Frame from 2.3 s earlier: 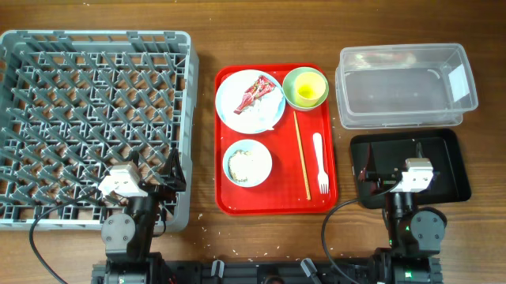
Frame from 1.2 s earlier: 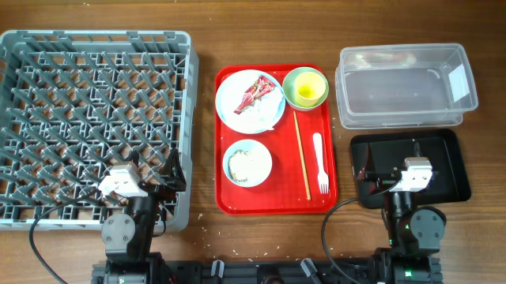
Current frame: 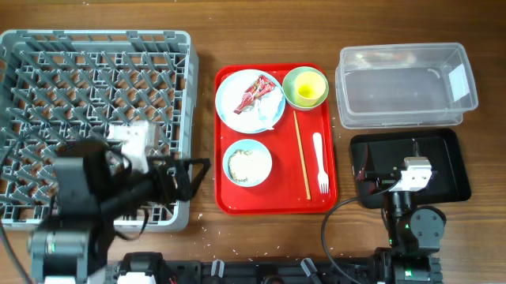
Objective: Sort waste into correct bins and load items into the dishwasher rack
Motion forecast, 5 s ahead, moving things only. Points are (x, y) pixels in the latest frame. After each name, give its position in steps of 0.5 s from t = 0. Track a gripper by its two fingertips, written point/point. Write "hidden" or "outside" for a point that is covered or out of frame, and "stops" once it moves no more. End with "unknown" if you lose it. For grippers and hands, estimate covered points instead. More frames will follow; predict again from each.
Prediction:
robot's left gripper: (173, 160)/(208, 163) (209, 182)/(245, 185) (230, 166)/(272, 173) (235, 118)/(275, 119) (230, 122)/(263, 123) (232, 118)/(252, 117) (240, 123)/(255, 122) (250, 128)/(250, 128) (249, 127)/(249, 127) (251, 116)/(251, 116) (233, 103)/(260, 101)

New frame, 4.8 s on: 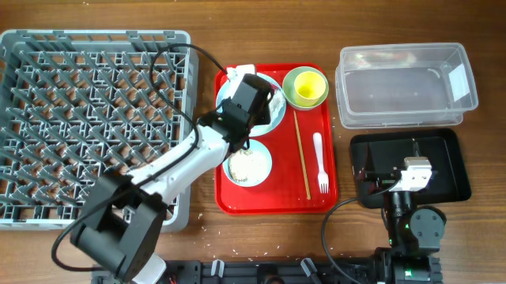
crumpled white napkin: (258, 109) (252, 108) (252, 108) (252, 108) (252, 108) hidden hidden (252, 108) (252, 108) hidden (364, 95)
robot's left gripper: (248, 100)/(260, 99) (182, 114)/(224, 106) (153, 135)/(195, 122) stops
robot's right gripper: (368, 144)/(413, 144) (368, 144)/(413, 144) (336, 160)/(358, 150) (337, 177)/(338, 160) (297, 130)/(325, 109) (225, 96)/(270, 90) (249, 95)/(266, 100) (244, 116)/(255, 121) (247, 122)/(247, 122) (278, 76)/(278, 76) (366, 68)/(370, 72)

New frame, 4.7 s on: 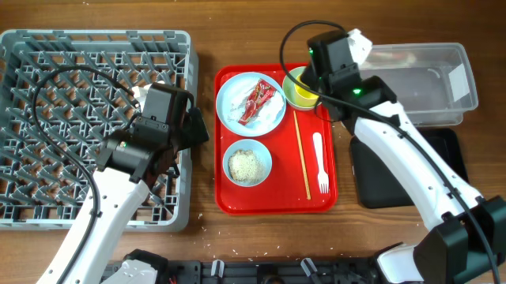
crumpled white napkin: (255, 104) (255, 104) (259, 107) (263, 109) (266, 111) (338, 80) (358, 93) (362, 93) (364, 92) (364, 92) hidden
red wrapper: (257, 101) (257, 101) (255, 103) (253, 104) (251, 106) (251, 106) (252, 106) (254, 107) (261, 106) (296, 94) (335, 105)
robot's right gripper: (326, 69)/(326, 69) (369, 64)/(382, 78) (246, 105)/(262, 108) (261, 113)/(276, 117) (274, 84)/(274, 84) (368, 51)/(369, 51) (368, 50)/(385, 64) (247, 76)/(270, 80) (250, 107)/(268, 112) (274, 78)/(274, 78) (376, 64)/(389, 85)

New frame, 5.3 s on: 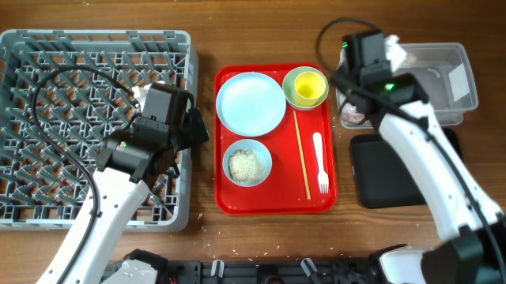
red wrapper: (357, 114) hidden (373, 118) stops
small light blue bowl: (247, 163) (247, 163) (247, 163) (247, 163) (247, 163) (253, 173) (296, 164) (350, 152) (386, 158) (382, 166) (368, 154)
rice and food scraps: (246, 166) (246, 166) (246, 166) (246, 166) (246, 166) (252, 174) (294, 166) (348, 154) (385, 159) (385, 169) (376, 161)
robot's left gripper: (153, 135)/(195, 123) (153, 135)/(195, 123) (153, 135)/(195, 123) (88, 152)/(118, 119) (74, 164)/(99, 126) stops
robot's right gripper: (345, 70)/(361, 85) (289, 138)/(321, 146) (275, 156)/(305, 160) (242, 158)/(273, 158) (219, 177)/(237, 171) (228, 184)/(234, 181) (248, 174)/(249, 174) (333, 133)/(333, 133) (372, 137)/(372, 137) (379, 148)/(379, 149) (365, 133)/(365, 133)

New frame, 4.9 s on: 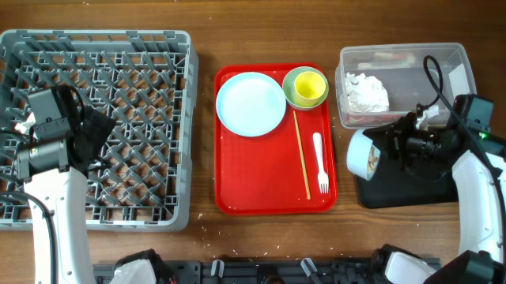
small light blue bowl: (364, 155) (395, 151) (406, 149) (400, 153) (353, 173) (270, 172) (259, 174) (256, 174) (256, 174) hidden hidden
rice and food scraps: (372, 160) (399, 170) (395, 182) (396, 180) stops
robot's left gripper: (74, 163)/(99, 126) (74, 164)/(99, 126) (74, 163)/(99, 126) (74, 164)/(99, 126) (74, 164)/(99, 126) (74, 164)/(99, 126) (74, 164)/(99, 126) (117, 164)/(139, 127) (245, 191)/(270, 188) (259, 186)/(281, 186) (263, 182)/(282, 182)
robot's right gripper: (365, 133)/(365, 133) (407, 133)/(407, 133) (422, 137)/(422, 137) (418, 141)/(418, 141) (331, 158)/(331, 158) (249, 173)/(253, 173) (256, 142)/(300, 142) (320, 131)/(368, 142) stops

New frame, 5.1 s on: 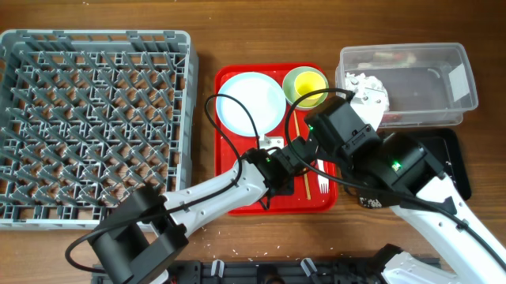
small light blue bowl: hidden (238, 174) (236, 181) (172, 116) (111, 84) (96, 90) (93, 102) (90, 114) (86, 125) stops
robot's left gripper: (263, 181)/(283, 182) (251, 183)/(261, 182) (257, 179)/(257, 179) (204, 121)/(204, 121) (119, 67)/(119, 67) (100, 83)/(100, 83) (71, 105)/(65, 96) (79, 116)/(79, 113) (229, 108)/(263, 113) (253, 117)/(280, 130) (270, 162)/(278, 168)

